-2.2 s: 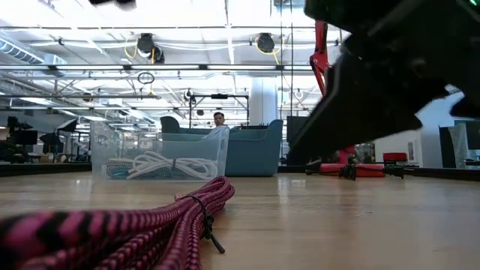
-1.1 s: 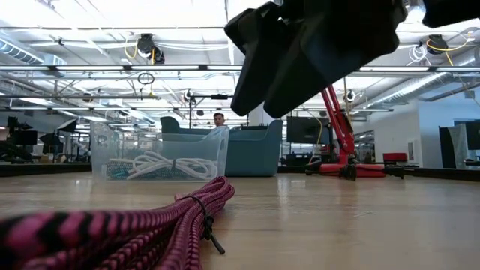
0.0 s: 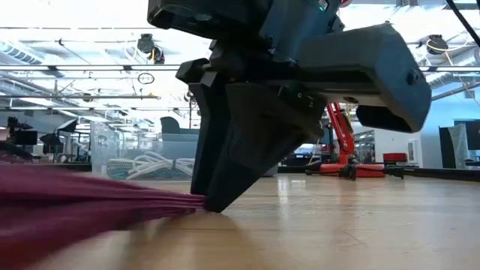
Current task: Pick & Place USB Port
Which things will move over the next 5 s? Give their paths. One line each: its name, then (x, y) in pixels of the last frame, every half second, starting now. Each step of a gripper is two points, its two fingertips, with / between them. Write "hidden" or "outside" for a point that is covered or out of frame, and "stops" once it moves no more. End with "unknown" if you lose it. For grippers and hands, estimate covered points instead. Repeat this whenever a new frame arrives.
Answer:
pink braided cable bundle: (71, 208) (90, 198) (101, 196) (101, 196) (101, 196) (101, 196) hidden hidden hidden hidden hidden
robot's right gripper: (216, 214)/(205, 203) (212, 206)/(212, 205) (188, 107)/(188, 108) (122, 112)/(138, 115) (95, 176)/(125, 170) (103, 212)/(124, 202) (139, 153)/(143, 151) outside outside outside outside

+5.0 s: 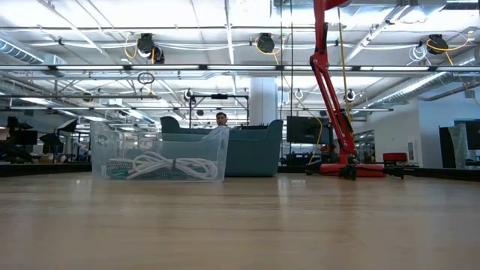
pink braided cable bundle: hidden hidden hidden hidden hidden hidden hidden hidden hidden (177, 43) (163, 75)
robot's left gripper: outside outside outside outside outside outside outside outside outside (190, 11)/(189, 10) (173, 89)/(172, 88)

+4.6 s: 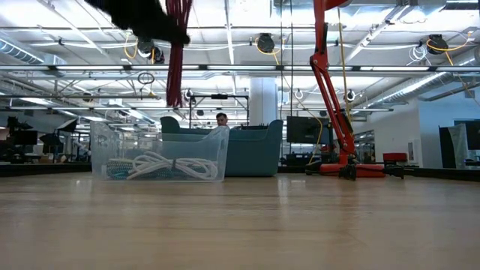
pink braided cable bundle: (177, 43) (160, 83) (143, 122) (152, 131) (151, 145) (153, 159) (153, 160) (153, 160) (163, 160) (179, 160) (193, 161)
clear plastic bin: (159, 154) (158, 154) (157, 154) (151, 154) (151, 154) (151, 154) (151, 154) (151, 154) (162, 155) (179, 155) (195, 155)
white cable bundle: (172, 167) (171, 167) (169, 167) (166, 167) (166, 168) (166, 167) (166, 167) (166, 167) (175, 167) (191, 168) (205, 168)
teal braided cable bundle: (149, 170) (147, 170) (146, 170) (142, 171) (141, 172) (141, 172) (141, 172) (141, 172) (151, 172) (169, 172) (184, 172)
robot's left gripper: (189, 36)/(189, 35) (171, 89)/(171, 89) (152, 123)/(152, 122) (165, 136)/(165, 136) (162, 153)/(161, 153) (176, 137)/(173, 135) (159, 63)/(159, 60) (62, 119)/(64, 120) (74, 141)/(74, 141) (113, 141)/(114, 141) (138, 139)/(138, 139)

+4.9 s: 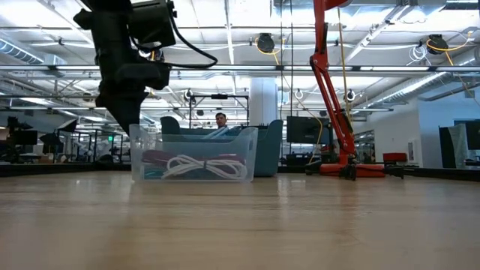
pink braided cable bundle: (192, 160) (199, 161) (207, 161) (213, 161) (213, 161) (213, 161) (213, 161) (213, 161) (215, 161) (217, 161) (219, 161)
clear plastic bin: (193, 155) (201, 155) (208, 155) (214, 155) (214, 155) (214, 155) (214, 155) (214, 155) (216, 155) (219, 156) (221, 156)
white cable bundle: (204, 168) (211, 168) (218, 168) (223, 168) (223, 168) (223, 168) (223, 168) (223, 168) (227, 168) stops
teal braided cable bundle: (182, 172) (189, 172) (196, 172) (202, 172) (202, 172) (202, 172) (202, 172) (202, 172) (204, 172) (207, 172) (210, 172)
robot's left gripper: (136, 139)/(137, 139) (153, 136)/(154, 136) (160, 134)/(161, 134) (154, 120)/(155, 120) (144, 59)/(144, 59) (111, 102)/(111, 102) (171, 131)/(171, 131) (158, 171)/(158, 171) (165, 177)/(165, 177) (170, 176)/(170, 176) (172, 175)/(172, 175)
robot's right gripper: outside outside outside outside outside outside (244, 121)/(244, 121) (245, 146)/(245, 146) (249, 150)/(249, 150) (260, 163)/(260, 163) (259, 161)/(259, 161)

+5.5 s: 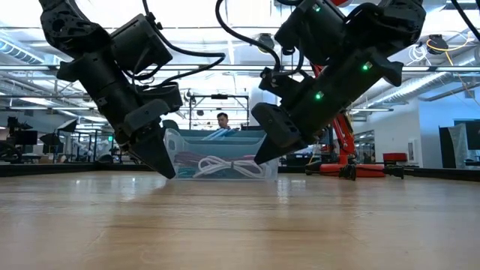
robot's left gripper: (174, 175)/(174, 175) (169, 172)/(169, 172) (165, 56)/(165, 56) outside (107, 23)/(107, 23) (102, 40)/(102, 40) (105, 45)/(105, 44) (106, 47)/(105, 45) (106, 48)/(105, 47) (105, 57)/(104, 55) (105, 56)/(104, 55)
robot's right gripper: (256, 157)/(256, 157) (254, 155)/(254, 155) (223, 105)/(223, 105) outside (374, 17)/(374, 17) (402, 41)/(402, 41) (406, 68)/(406, 68) (391, 75)/(391, 75) (373, 94)/(373, 94) (371, 90)/(371, 90) (375, 74)/(375, 74)

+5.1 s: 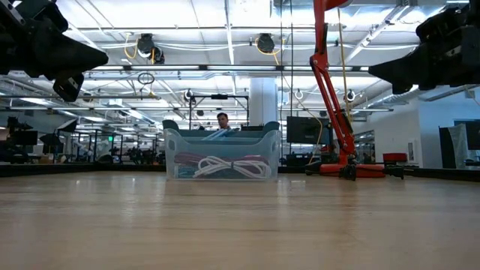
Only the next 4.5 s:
robot's right gripper: (375, 72)/(375, 72) (375, 64)/(375, 64) (374, 72)/(374, 72) (373, 54)/(373, 54) (374, 44)/(374, 44) (372, 56)/(372, 56) (372, 56)/(372, 56) (373, 90)/(373, 90) (373, 98)/(373, 98) (373, 97)/(373, 97)

